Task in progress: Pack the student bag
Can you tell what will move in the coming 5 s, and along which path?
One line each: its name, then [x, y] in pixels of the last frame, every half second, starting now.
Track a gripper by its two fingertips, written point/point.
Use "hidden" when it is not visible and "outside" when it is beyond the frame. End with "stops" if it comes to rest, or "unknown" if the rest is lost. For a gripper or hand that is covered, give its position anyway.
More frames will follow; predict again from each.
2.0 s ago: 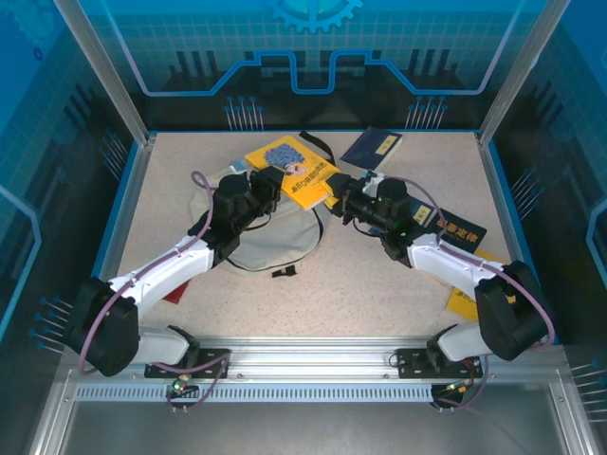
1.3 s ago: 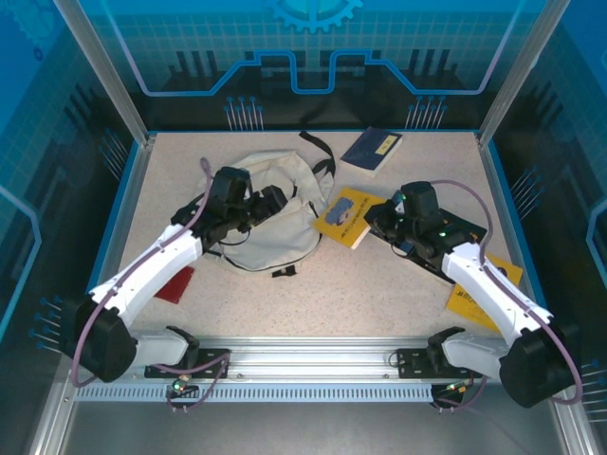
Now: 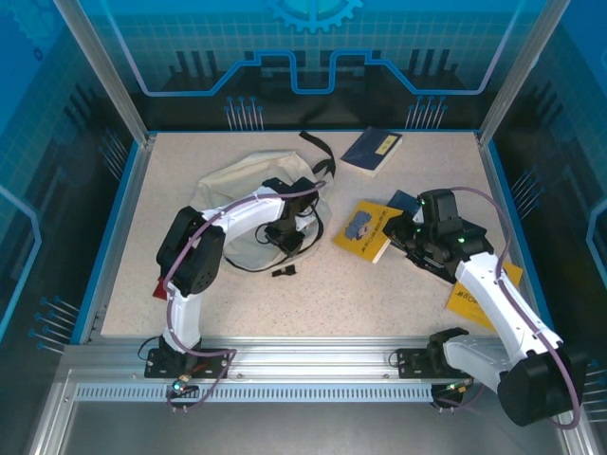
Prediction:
yellow book with blue illustration: [369, 230] [372, 231] [374, 231] hidden hidden hidden hidden [296, 219] [276, 227] hidden hidden
beige backpack: [265, 212] [272, 218] [279, 222] [285, 224] [292, 226] [296, 227] [294, 226] [292, 225] [276, 233] [272, 236] [272, 237]
blue book with yellow label: [402, 224] [402, 224] [402, 224] [402, 224] [402, 224] [402, 224] [402, 224] [402, 224] [402, 224] [399, 225] [383, 240]
robot's left gripper: [283, 249]/[289, 254] [290, 245]/[292, 247] [297, 213]/[298, 213] [306, 188]/[307, 188] [310, 188]/[311, 188] [311, 186]/[311, 186] [304, 188]/[305, 188] [283, 200]/[284, 200] [255, 200]/[257, 200] [249, 203]/[272, 203] [272, 215]/[295, 210]
robot's right gripper: [386, 229]/[388, 231] [387, 230]/[389, 232] [390, 230]/[393, 232] [367, 224]/[369, 227] [324, 213]/[326, 216] [303, 200]/[305, 202] [297, 201]/[307, 215] [335, 208]/[351, 220] [375, 202]/[395, 211] [375, 220]/[393, 225] [351, 255]/[369, 257]

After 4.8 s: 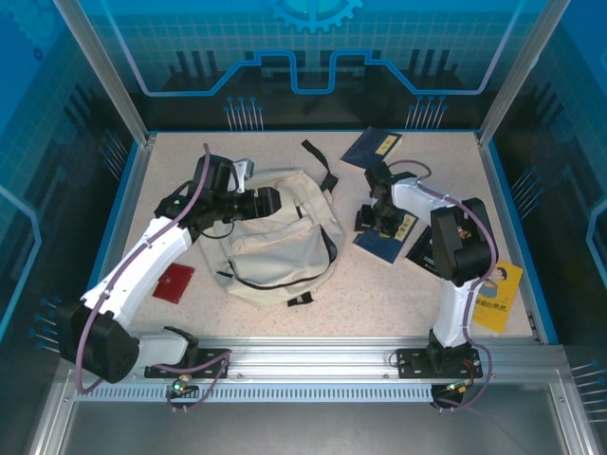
blue book with yellow label: [386, 233] [378, 249] [373, 259] [373, 259] [372, 258] [370, 256] [376, 247] [367, 226] [351, 214] [344, 209] [329, 196]
robot's left gripper: [256, 206]/[279, 202] [304, 227]/[331, 223] [341, 242]/[368, 239] [343, 252]/[363, 250] [348, 256]/[363, 251] [346, 255]/[359, 251] [346, 249]/[364, 242] [319, 215]/[344, 201] [326, 220]/[344, 203] [336, 208]/[341, 200] [324, 194]/[326, 192]
robot's right gripper: [361, 232]/[380, 235] [359, 247]/[378, 252] [385, 251]/[400, 258] [387, 258]/[400, 264] [386, 260]/[396, 264] [386, 256]/[391, 259] [391, 247]/[391, 247] [382, 218]/[382, 218] [369, 209]/[369, 209] [367, 207]/[367, 207] [364, 201]/[376, 216]

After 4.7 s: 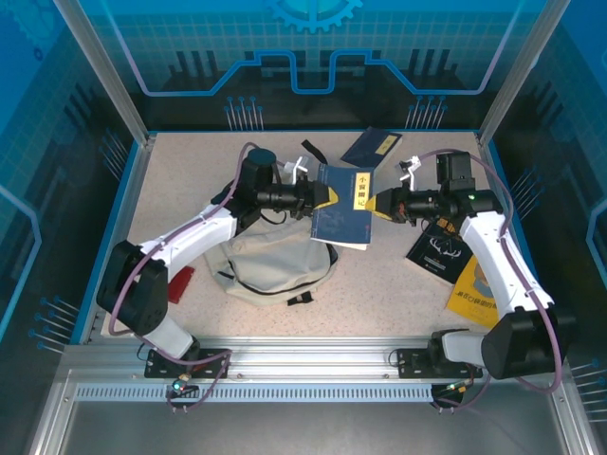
blue book with yellow label: [342, 206] [321, 190] [307, 180] [299, 180] [314, 196] [355, 210] [387, 218] [393, 223] [395, 225] [397, 228] [374, 231]
robot's left gripper: [335, 202]/[337, 199] [314, 187]/[315, 185] [299, 177]/[300, 174] [295, 180]/[296, 177] [280, 204]/[289, 185] [260, 228]/[289, 223] [295, 254]/[316, 267] [293, 269]/[305, 281] [293, 266]/[302, 275] [296, 268]/[298, 271] [292, 220]/[293, 220]
robot's right gripper: [368, 207]/[368, 207] [352, 205]/[365, 224] [317, 199]/[325, 225] [312, 192]/[314, 204] [323, 207]/[323, 209] [364, 216]/[366, 218] [399, 225]/[401, 227] [402, 230]/[403, 232] [402, 230]/[404, 232] [403, 235]/[405, 237] [398, 233]/[400, 234]

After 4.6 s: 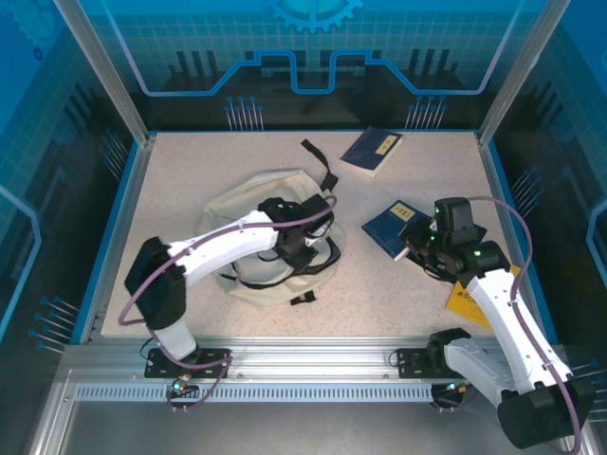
beige backpack: [273, 237] [280, 237] [286, 238] [290, 238] [288, 238] [281, 240] [274, 241] [273, 243] stops
blue book with yellow label: [397, 229] [369, 231] [340, 233] [322, 234] hidden hidden [275, 236] hidden hidden hidden hidden
robot's left gripper: [296, 259]/[298, 260] [293, 210]/[294, 211] [296, 202]/[297, 202] [294, 205]/[295, 205] [290, 204]/[290, 204] [277, 203]/[278, 203] [248, 206]/[249, 206] [243, 218]/[276, 218] [246, 219]/[278, 217] stops
robot's right gripper: [404, 235]/[406, 237] [391, 232]/[393, 233] [345, 244]/[347, 245] [314, 235]/[316, 236] [288, 217]/[297, 227] [302, 228]/[313, 240] [359, 195]/[373, 207] [365, 166]/[378, 176] [364, 165]/[375, 174] [370, 166]/[379, 175] [370, 169]/[370, 169]

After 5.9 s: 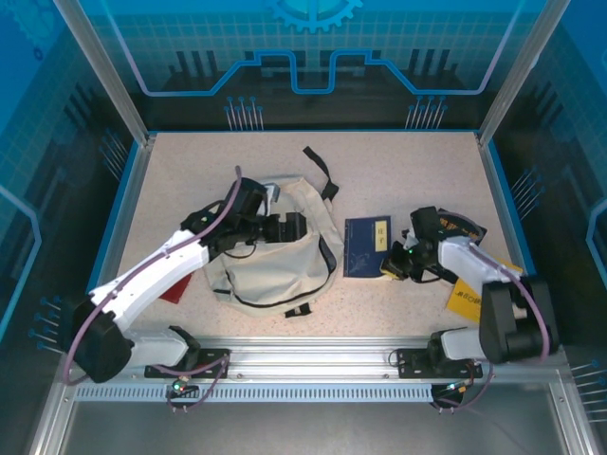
navy book with yellow label: [367, 247] [369, 251] [369, 252] [369, 252] [369, 253] [369, 250] [366, 242] [348, 216] [330, 206] [327, 205] [300, 199]
robot's left gripper: [272, 229]/[303, 227] [319, 241]/[345, 239] [349, 249]/[364, 245] [341, 261]/[359, 257] [343, 263]/[352, 260] [344, 262]/[352, 260] [336, 243]/[356, 237] [301, 222]/[326, 208] [305, 216]/[322, 198] [312, 205]/[315, 200] [285, 196]/[286, 194]
robot's right gripper: [383, 270]/[384, 271] [386, 252]/[407, 260] [383, 254]/[396, 259] [381, 256]/[394, 261] [381, 257]/[390, 260] [384, 247]/[384, 247] [384, 240]/[384, 240] [367, 214]/[367, 214] [352, 206]/[352, 206] [351, 207]/[351, 207] [344, 208]/[357, 224]

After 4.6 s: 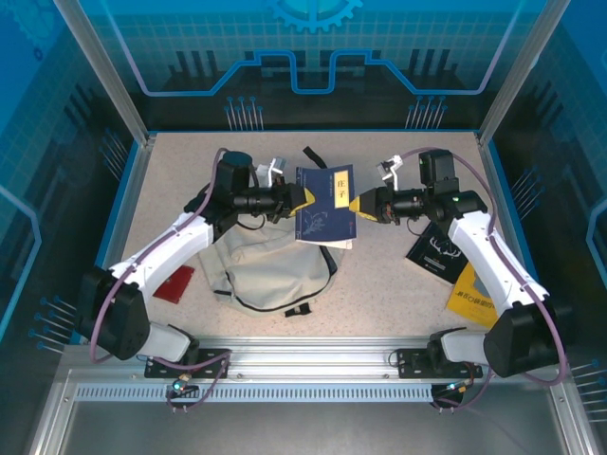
beige backpack: [270, 246] [270, 246] [270, 246] [270, 246] [270, 246] [270, 246] [270, 246] [270, 246] [272, 245] [279, 242] [286, 240]
navy book with yellow label: [326, 205] [293, 197] [279, 182] [283, 186] [287, 191] [325, 203] [379, 209] [391, 217] [387, 220] [375, 226] [362, 232]
robot's left gripper: [312, 202]/[313, 200] [280, 195]/[282, 193] [270, 185]/[271, 182] [269, 180]/[270, 177] [270, 186]/[270, 183] [253, 222]/[270, 204] [279, 243]/[304, 248] [287, 282]/[302, 294] [291, 284]/[293, 285] [290, 242]/[291, 243] [301, 204]/[302, 204]
robot's right gripper: [351, 207]/[352, 209] [338, 209]/[351, 228] [304, 197]/[310, 223] [301, 186]/[302, 204] [301, 192]/[302, 197] [340, 201]/[341, 203] [397, 212]/[399, 214] [403, 219]/[404, 221] [403, 221]/[405, 223] [406, 222]/[408, 224] [391, 228]/[392, 230]

